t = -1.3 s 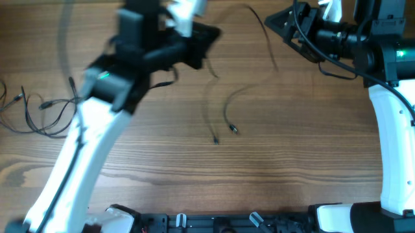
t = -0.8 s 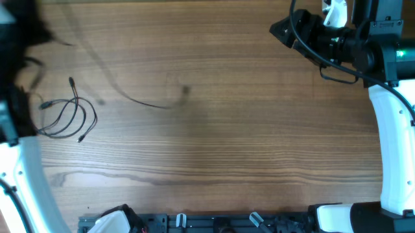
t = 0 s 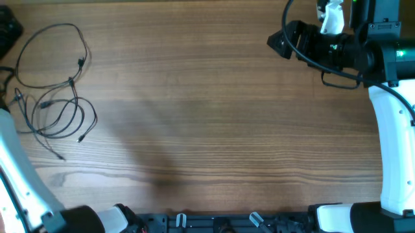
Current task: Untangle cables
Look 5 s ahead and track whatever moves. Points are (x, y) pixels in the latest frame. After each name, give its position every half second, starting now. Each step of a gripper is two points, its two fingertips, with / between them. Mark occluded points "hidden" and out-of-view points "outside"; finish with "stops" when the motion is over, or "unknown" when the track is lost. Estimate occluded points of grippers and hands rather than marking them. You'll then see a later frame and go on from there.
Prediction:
robot's left gripper: outside/(15, 10) (109, 57)/(140, 40) (133, 76)/(165, 62) (133, 76)/(165, 62) (133, 76)/(165, 62) (133, 76)/(165, 62) (133, 76)/(165, 62) (133, 76)/(165, 62) (132, 77)/(165, 64) (101, 71)/(138, 61) (91, 105)/(134, 111)
robot's right gripper: (269, 43)/(297, 54) (276, 78)/(313, 80) (286, 93)/(325, 93) (297, 109)/(336, 109) (300, 113)/(339, 113) (306, 101)/(350, 89) (289, 121)/(328, 110) (283, 125)/(318, 116) stops

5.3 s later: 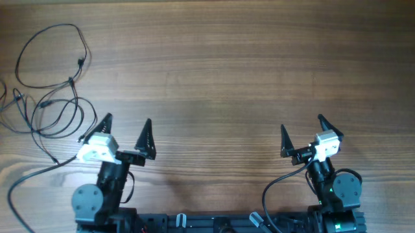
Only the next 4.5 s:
robot's left gripper: (112, 114)/(148, 119) (120, 121)/(153, 124) stops

